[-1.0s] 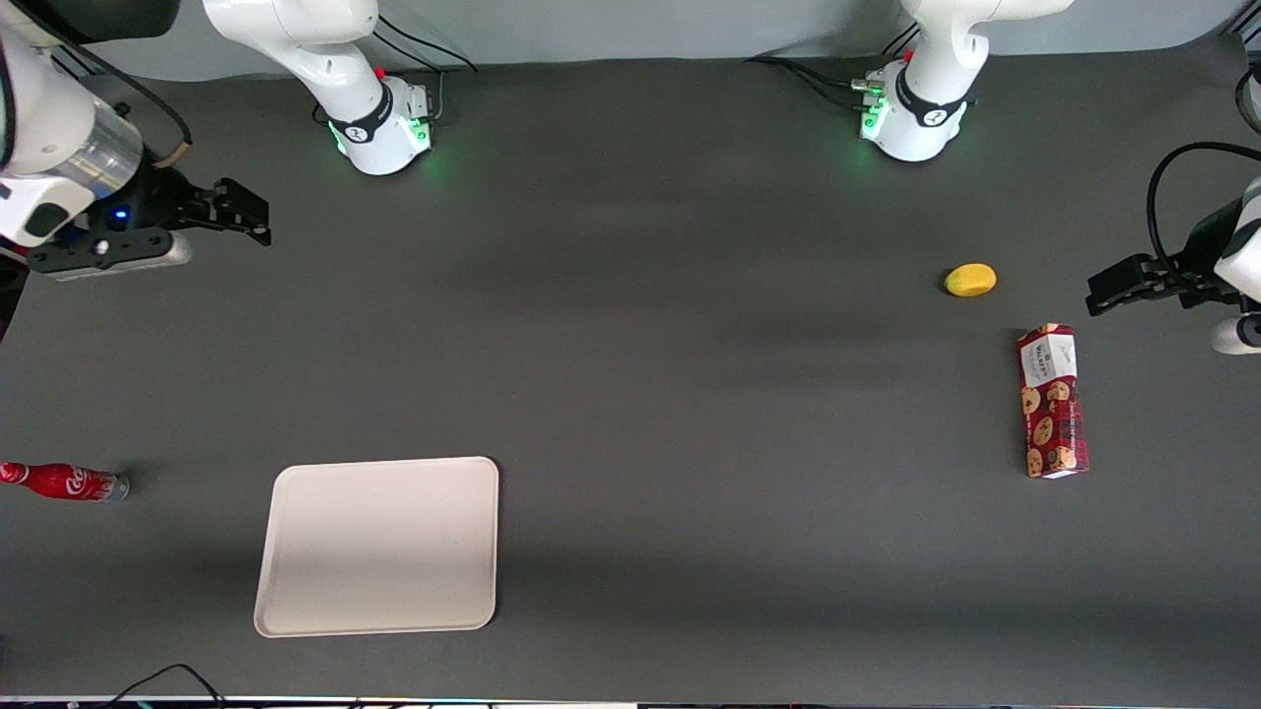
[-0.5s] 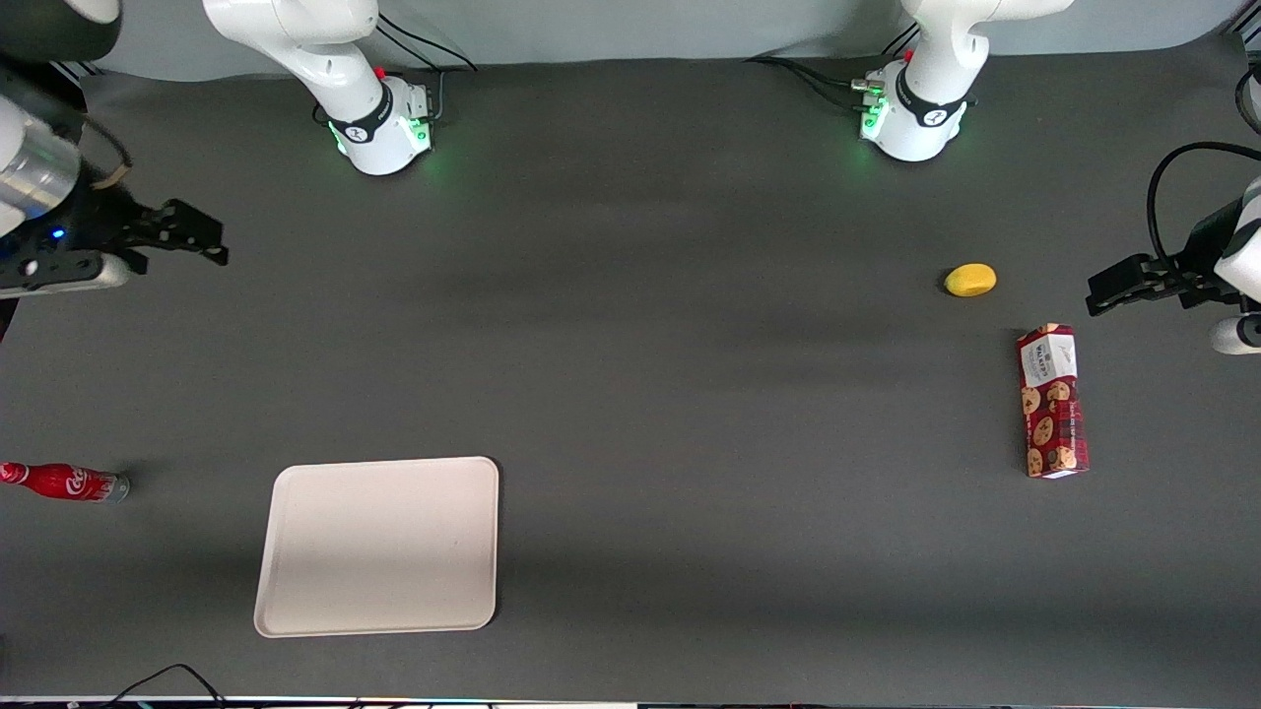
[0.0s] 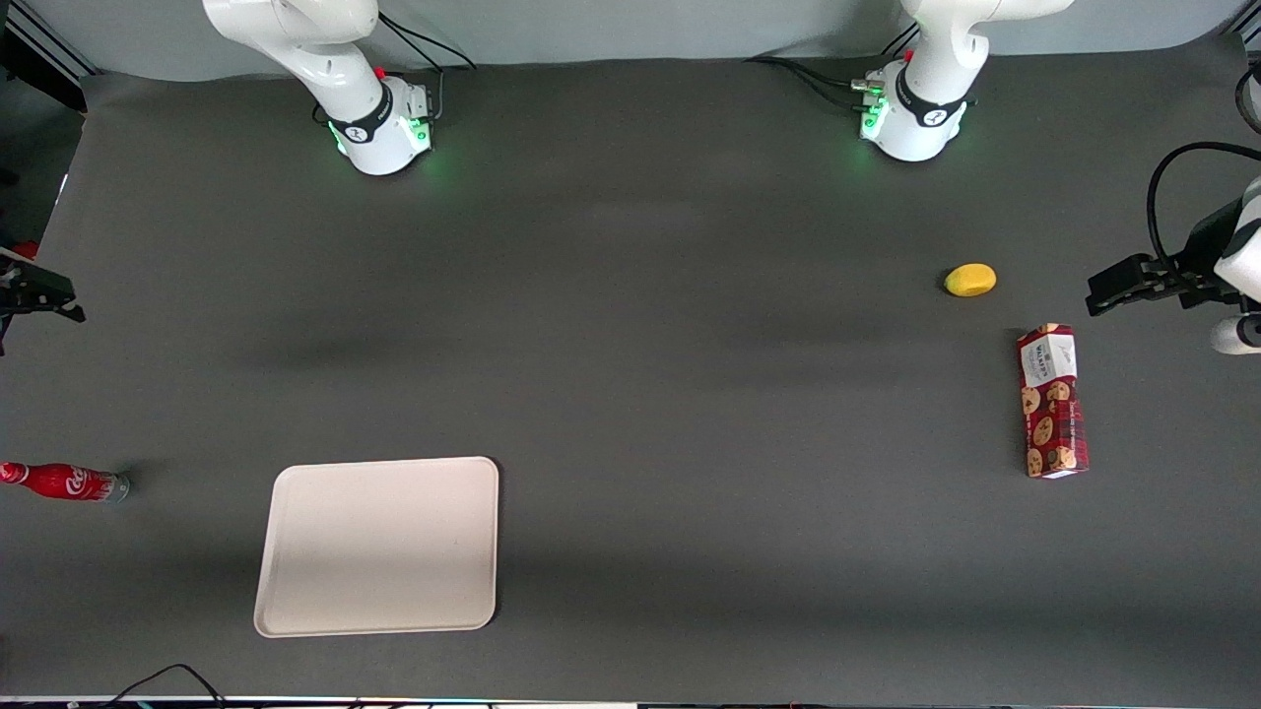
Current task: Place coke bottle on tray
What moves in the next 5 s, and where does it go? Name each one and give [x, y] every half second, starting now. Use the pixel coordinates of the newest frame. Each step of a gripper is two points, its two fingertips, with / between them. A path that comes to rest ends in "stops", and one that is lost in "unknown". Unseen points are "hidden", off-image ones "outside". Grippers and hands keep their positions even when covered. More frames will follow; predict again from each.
red coke bottle: [71, 483] [71, 483] [71, 483] [71, 483] [71, 483] [71, 483] [73, 481] [75, 479] [81, 477] [138, 484] [196, 491]
gripper: [6, 350]/[81, 318] outside/[47, 364] outside/[35, 396] outside/[32, 441] outside/[39, 447] outside/[36, 458] [12, 489]/[30, 470] [14, 498]/[32, 479] [14, 485]/[32, 464] [69, 472]/[88, 449] [177, 478]/[195, 456]

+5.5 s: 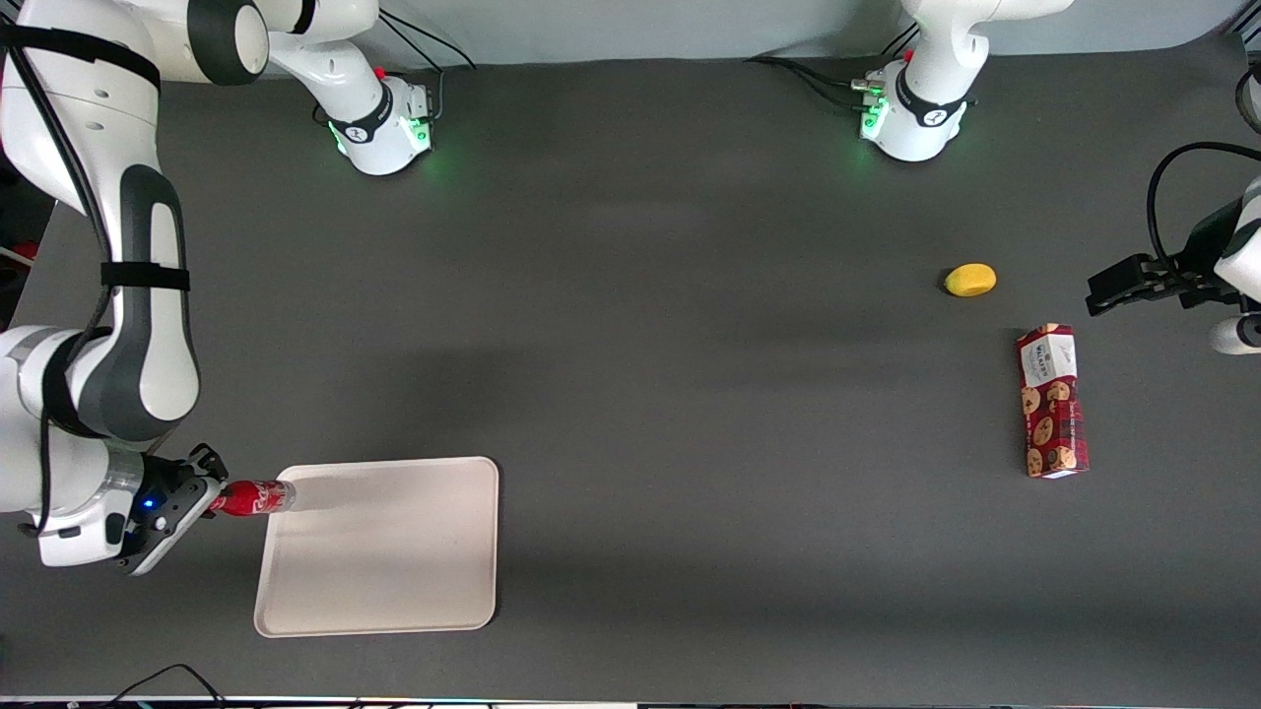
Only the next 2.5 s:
red coke bottle: [250, 498] [263, 508] [273, 518] stops
gripper: [210, 513]/[227, 495] [226, 522]/[243, 504] [233, 534]/[253, 513] [213, 534]/[263, 485] [200, 359]/[271, 327] [198, 224]/[273, 209]

